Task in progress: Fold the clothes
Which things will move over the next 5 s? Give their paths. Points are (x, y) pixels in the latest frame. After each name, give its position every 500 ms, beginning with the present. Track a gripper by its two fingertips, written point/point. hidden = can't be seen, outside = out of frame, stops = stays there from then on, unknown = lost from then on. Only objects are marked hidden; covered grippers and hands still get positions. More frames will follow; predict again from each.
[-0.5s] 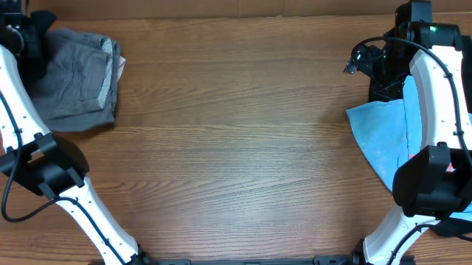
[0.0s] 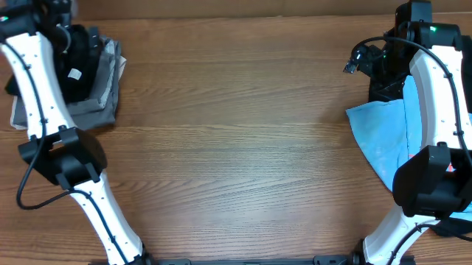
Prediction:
robot's left gripper: (71, 48)/(107, 45) (94, 31)/(126, 27) (98, 31)/(129, 26) (89, 34)/(122, 29) (88, 35)/(122, 29) (88, 35)/(122, 30) (88, 35)/(122, 29) (88, 35)/(122, 29) (88, 35)/(122, 29) (105, 49)/(140, 46) (132, 109)/(169, 113)
robot's right gripper: (345, 73)/(375, 91) (339, 72)/(370, 84) (363, 70)/(407, 82) (361, 71)/(405, 82) (355, 75)/(403, 73) (352, 128)/(395, 126) (345, 145)/(386, 143) (340, 150)/(378, 149) stops

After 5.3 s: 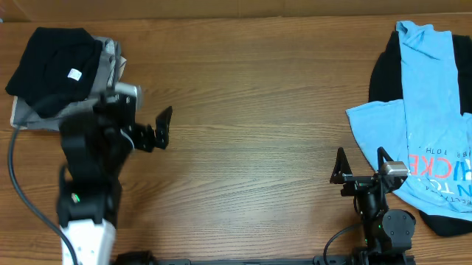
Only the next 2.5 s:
robot's left gripper: (129, 98)/(170, 108) (137, 134)/(177, 146) (139, 150)/(178, 160) stops

